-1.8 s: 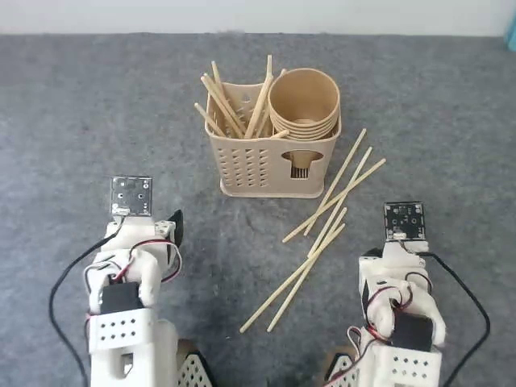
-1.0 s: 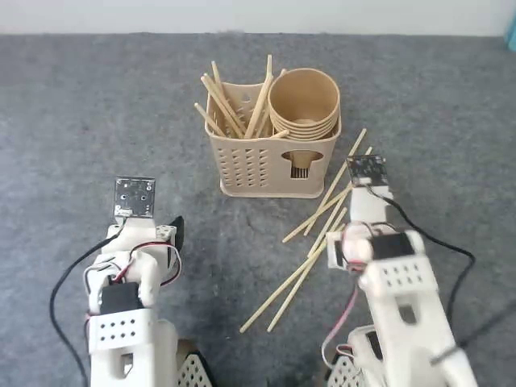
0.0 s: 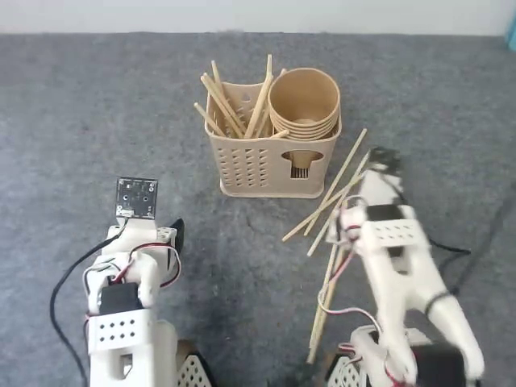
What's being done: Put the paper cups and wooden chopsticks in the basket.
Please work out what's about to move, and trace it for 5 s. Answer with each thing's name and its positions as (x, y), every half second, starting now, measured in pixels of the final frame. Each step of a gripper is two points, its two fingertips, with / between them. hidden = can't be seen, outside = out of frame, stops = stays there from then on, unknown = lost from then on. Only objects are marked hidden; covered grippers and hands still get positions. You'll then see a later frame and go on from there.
wooden chopstick: (330, 289) (380, 259) (379, 182) (325, 119) (264, 87) (263, 121) stops
right gripper: (342, 231)/(349, 231) (397, 207)/(405, 209) (395, 133)/(406, 135) (337, 79)/(353, 81) (255, 40)/(268, 38) (260, 46)/(285, 35) (300, 87)/(312, 85) (345, 174)/(357, 173) (336, 214)/(355, 213) (329, 229)/(347, 229) (327, 236)/(341, 236)

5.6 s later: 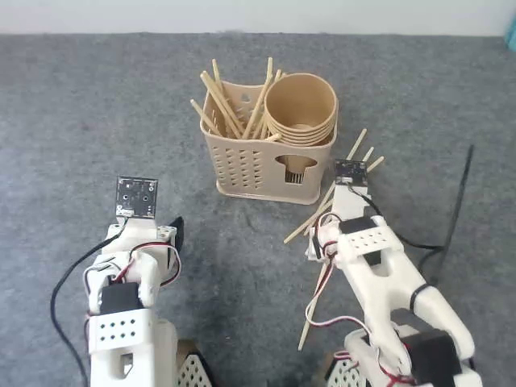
wooden chopstick: (321, 277) (339, 281) (376, 217) (383, 136) (309, 70) (277, 89) (260, 127) stops
wooden chopstick: (334, 199) (334, 199) (326, 192) stops
left gripper: (143, 219)/(181, 216) (143, 219)/(181, 216) (143, 219)/(181, 216) (143, 219)/(181, 216) (143, 219)/(181, 216) (143, 218)/(181, 215) (143, 217)/(181, 214) (148, 215)/(185, 214) (182, 217)/(217, 227) (212, 219)/(243, 231) (243, 221)/(269, 235)
right gripper: (325, 244)/(333, 245) (343, 245)/(351, 246) (381, 191)/(389, 193) (384, 128)/(394, 130) (314, 56)/(325, 57) (288, 52)/(298, 52) (278, 66)/(286, 65) (389, 169)/(394, 169) (381, 231)/(386, 230) stops

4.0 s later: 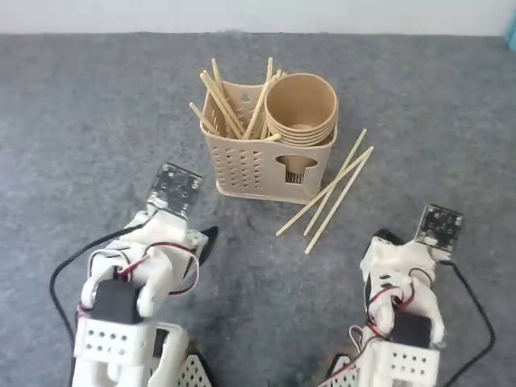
left gripper: (182, 217)/(217, 227) (212, 219)/(243, 231) (243, 221)/(269, 235) (267, 224)/(289, 239) (267, 226)/(285, 240) (271, 228)/(288, 242) (281, 229)/(301, 247) (291, 231)/(314, 251) (298, 237)/(321, 259) (302, 255)/(318, 273) (304, 262)/(321, 285)

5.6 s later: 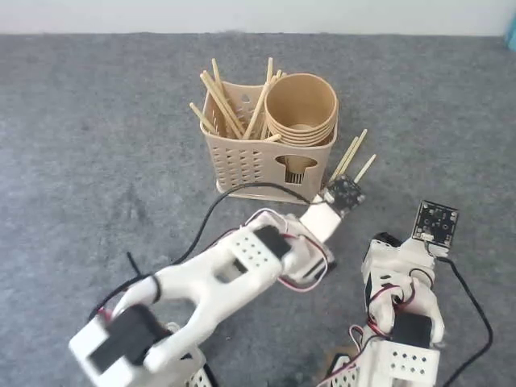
wooden chopstick: (338, 205) (342, 209) (343, 232) (331, 258) (320, 260) (310, 262) hidden hidden hidden (300, 126) (220, 47)
left gripper: (302, 240)/(329, 265) (299, 240)/(313, 254) (293, 258)/(298, 263) (280, 275)/(288, 285) (287, 263)/(303, 282) (293, 252)/(318, 278) (302, 254)/(318, 272) (310, 256)/(317, 265) (304, 206)/(310, 213) (295, 144)/(302, 150) (215, 45)/(224, 48)
right gripper: (381, 234)/(387, 234) (381, 234)/(387, 234) (381, 234)/(387, 234) (390, 236)/(395, 236) (410, 240)/(416, 241) (431, 244)/(436, 246) (463, 264)/(468, 267) (495, 285)/(500, 288) (501, 288)/(505, 291) (499, 286)/(504, 290) (496, 282)/(502, 285)

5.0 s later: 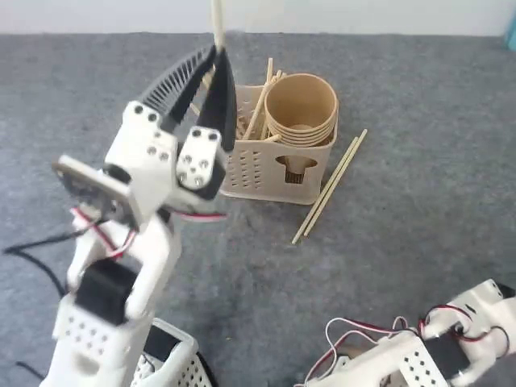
wooden chopstick: (220, 47) (226, 56) (216, 135) stops
wooden chopstick: (325, 190) (325, 190) (325, 190) (325, 190) (325, 190) (325, 190) (325, 190) (326, 190) (330, 201) (343, 253) (352, 268)
wooden chopstick: (336, 182) (336, 182) (336, 182) (336, 182) (336, 182) (336, 182) (336, 182) (337, 183) (339, 194) (350, 240) (357, 254)
left gripper: (215, 45)/(224, 48) (222, 46)/(229, 48) (195, 87)/(244, 92) (112, 169)/(159, 162) (119, 208)/(162, 202) stops
right gripper: (496, 282)/(502, 285) (496, 282)/(502, 285) (483, 275)/(488, 277) (435, 252)/(441, 254) (416, 218)/(424, 219) (397, 179)/(417, 182) (362, 152)/(387, 155) (350, 147)/(368, 150) (352, 160)/(361, 162) (355, 202)/(364, 204) (362, 208)/(371, 209)

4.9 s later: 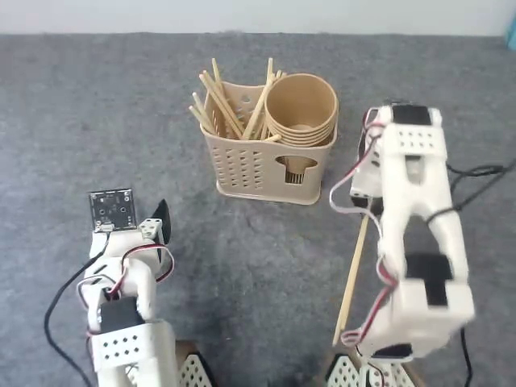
wooden chopstick: (353, 271) (346, 255) (352, 179) (307, 113) (258, 58) (242, 85) (238, 120) stops
wooden chopstick: (358, 257) (351, 242) (360, 168) (319, 105) (265, 51) (245, 79) (244, 120) stops
left gripper: (123, 206)/(164, 199) (123, 206)/(164, 199) (131, 205)/(172, 201) (133, 204)/(140, 203) (133, 202)/(139, 201) (133, 202)/(139, 200) (133, 201)/(140, 199) (134, 198)/(141, 196) (135, 194)/(142, 193) (135, 194)/(142, 193) (162, 210)/(169, 210)
right gripper: (363, 211)/(372, 213) (359, 193)/(368, 195) (372, 128)/(384, 131) (331, 74)/(348, 79) (285, 2)/(300, 2) (254, 14)/(270, 14) (275, 50)/(300, 47) (346, 113)/(362, 112) (418, 176)/(423, 177) (399, 195)/(405, 196) (389, 219)/(395, 219)

